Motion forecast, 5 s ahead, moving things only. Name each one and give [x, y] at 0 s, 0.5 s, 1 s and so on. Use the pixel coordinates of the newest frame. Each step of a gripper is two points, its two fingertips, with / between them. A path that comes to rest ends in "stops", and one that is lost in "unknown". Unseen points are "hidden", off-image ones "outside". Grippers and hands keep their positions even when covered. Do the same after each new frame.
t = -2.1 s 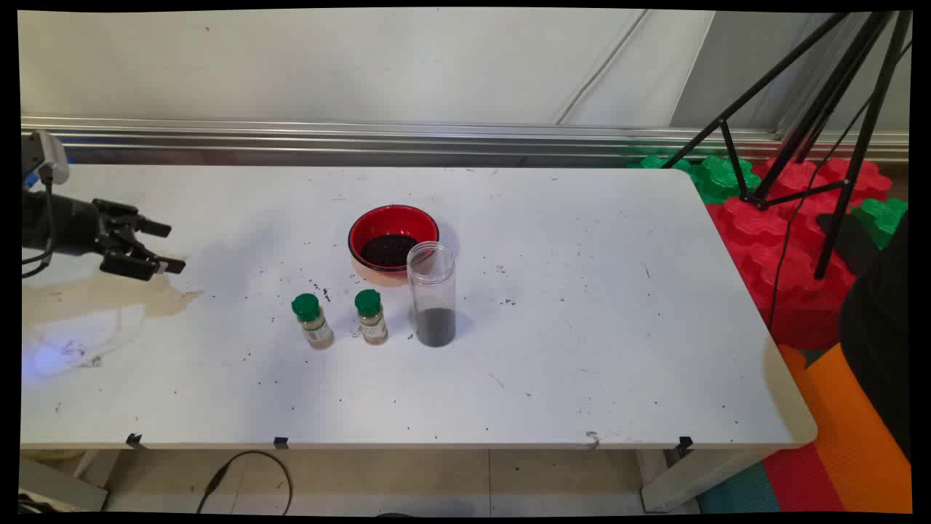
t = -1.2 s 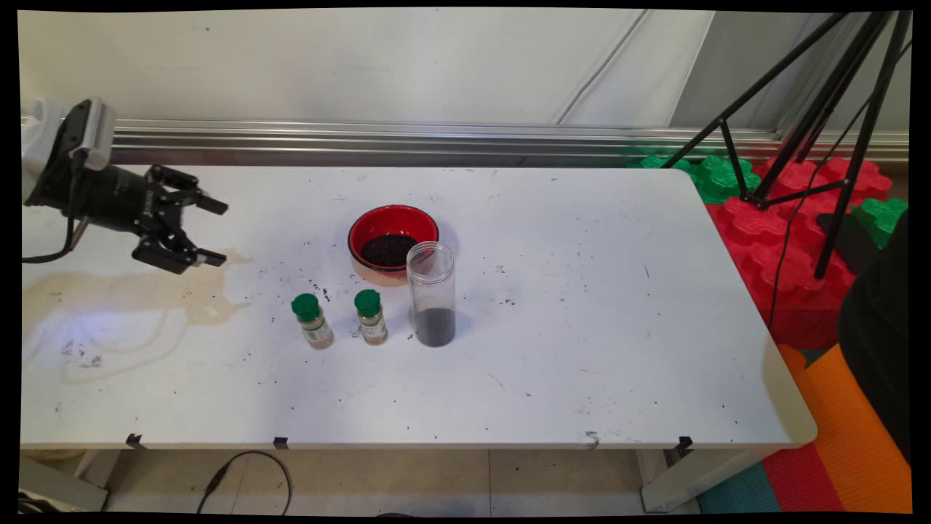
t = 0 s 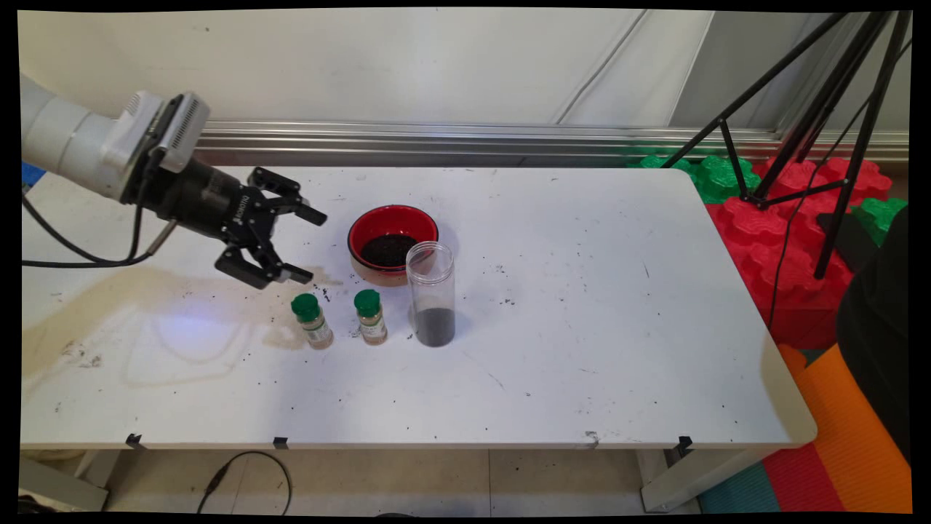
clear plastic jar: [432, 295] [432, 295] [432, 295] [432, 295] [432, 295] [432, 295] [432, 295] [433, 294] [436, 287] [438, 261] [438, 218]
black robot gripper: [311, 278]/[326, 220] [337, 285]/[350, 229] [356, 294]/[370, 237] [378, 294]/[390, 240] [399, 298]/[409, 243] [417, 302]/[424, 248] [431, 303]/[436, 253] [441, 299]/[445, 257] [444, 289]/[447, 251] [445, 261]/[447, 223] [444, 215]/[443, 178]

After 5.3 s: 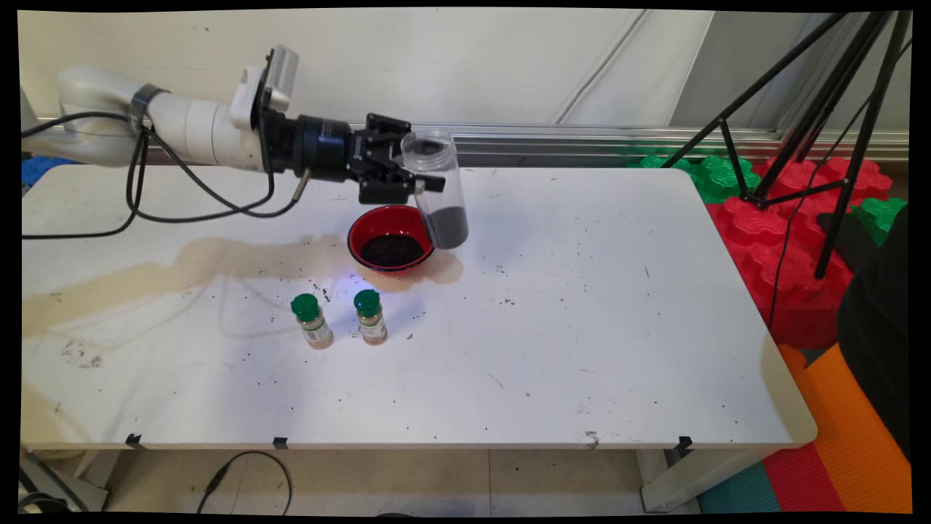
clear plastic jar: [438, 189] [423, 164] [412, 152] [402, 149] [396, 151] [393, 154] [393, 154] [393, 157] [392, 155] stops
black robot gripper: [444, 185]/[441, 148] [432, 159]/[427, 124] [420, 150]/[416, 115] [411, 153]/[407, 118] [406, 160]/[403, 124] [403, 167]/[402, 129] [403, 173]/[403, 132] [402, 179]/[404, 139] [399, 179]/[404, 143] stops

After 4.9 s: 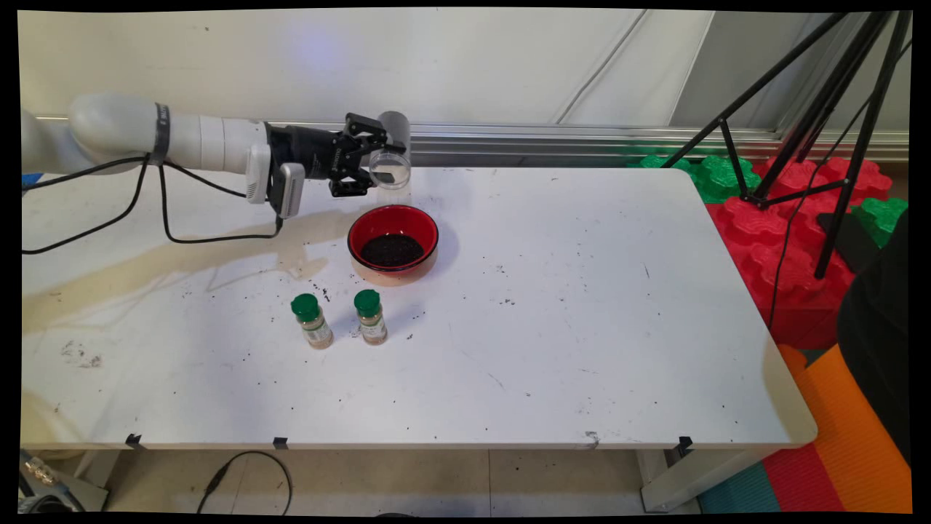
black robot gripper: [394, 178]/[404, 148] [389, 180]/[402, 155] [387, 179]/[402, 157] [387, 177]/[402, 160] [387, 176]/[402, 163] [389, 176]/[403, 165] [392, 175]/[404, 167] stops

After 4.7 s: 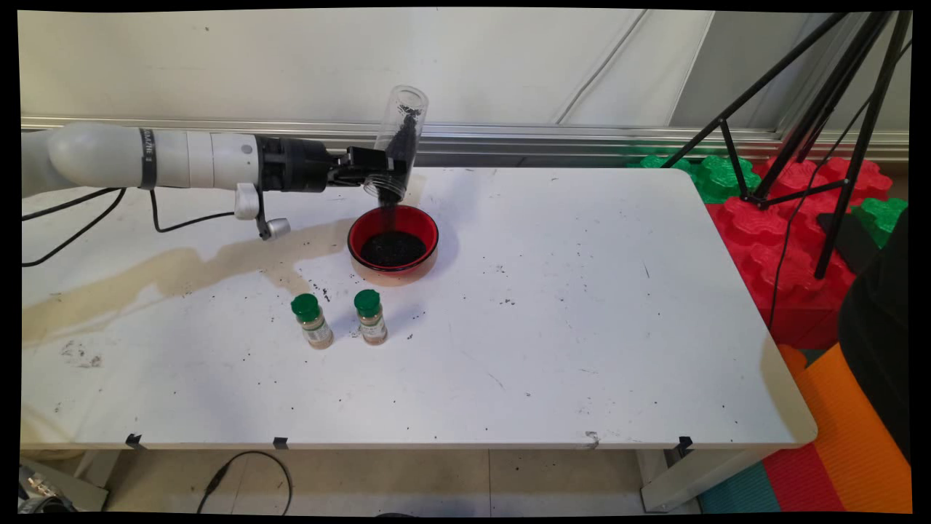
clear plastic jar: [397, 144] [397, 143] [398, 142] [399, 141] [399, 140] [399, 138] [398, 135] [396, 131] [394, 126] [393, 118] [393, 116]
black robot gripper: [397, 175]/[407, 172] [398, 173]/[407, 172] [399, 173]/[407, 172] [400, 173]/[407, 172] [400, 172]/[406, 172] [400, 171]/[406, 172] [399, 168]/[404, 171] [398, 165]/[402, 168] [397, 160]/[400, 163] [397, 154]/[399, 156] [397, 153]/[399, 154]

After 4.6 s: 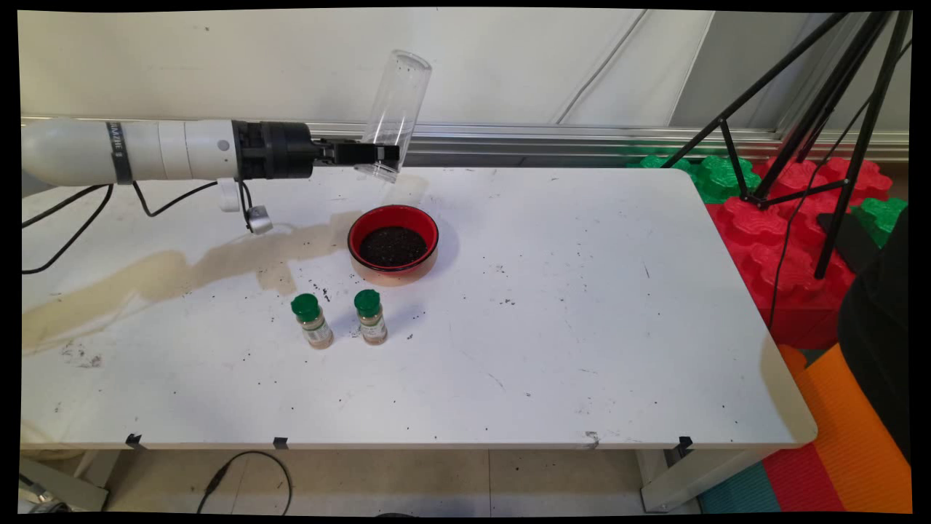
clear plastic jar: [393, 116] [393, 116] [392, 117] [390, 119] [385, 122] [381, 124] [377, 124] [374, 122] [371, 121] [367, 124] [368, 129]
black robot gripper: [397, 153]/[399, 154] [397, 153]/[399, 154] [396, 153]/[397, 155] [393, 154]/[395, 155] [388, 155]/[392, 151] [384, 156]/[389, 148] [380, 155]/[387, 140] [376, 154]/[386, 130] [372, 153]/[384, 119] [375, 151]/[383, 112] [379, 152]/[384, 108]

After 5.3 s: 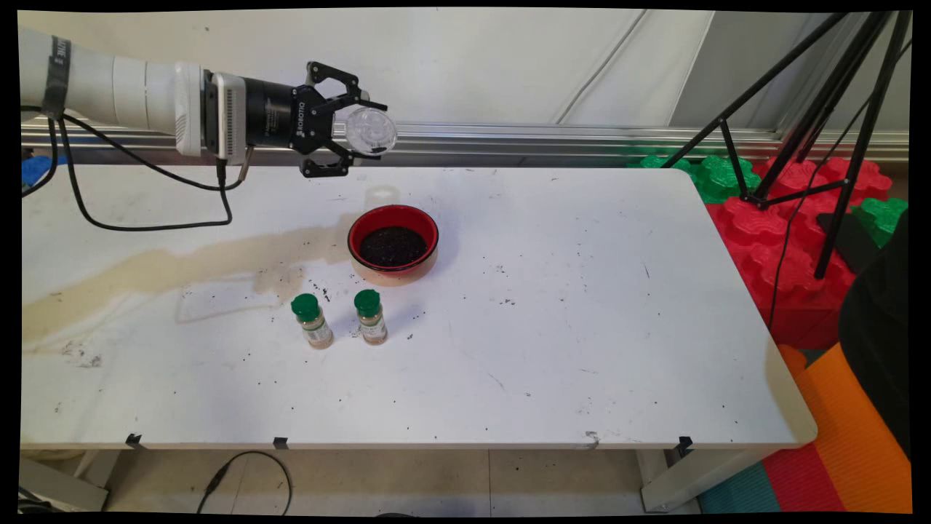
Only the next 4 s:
clear plastic jar: [371, 131] [382, 138] [399, 153] [410, 172] [420, 199] [428, 230] [436, 261] [439, 277] [439, 288]
black robot gripper: [381, 156]/[387, 108] [392, 161]/[397, 108] [407, 169]/[410, 119] [418, 180]/[421, 134] [429, 202]/[432, 159] [437, 232]/[440, 189] [444, 261]/[447, 220] [449, 279]/[452, 240] [449, 291]/[452, 252]

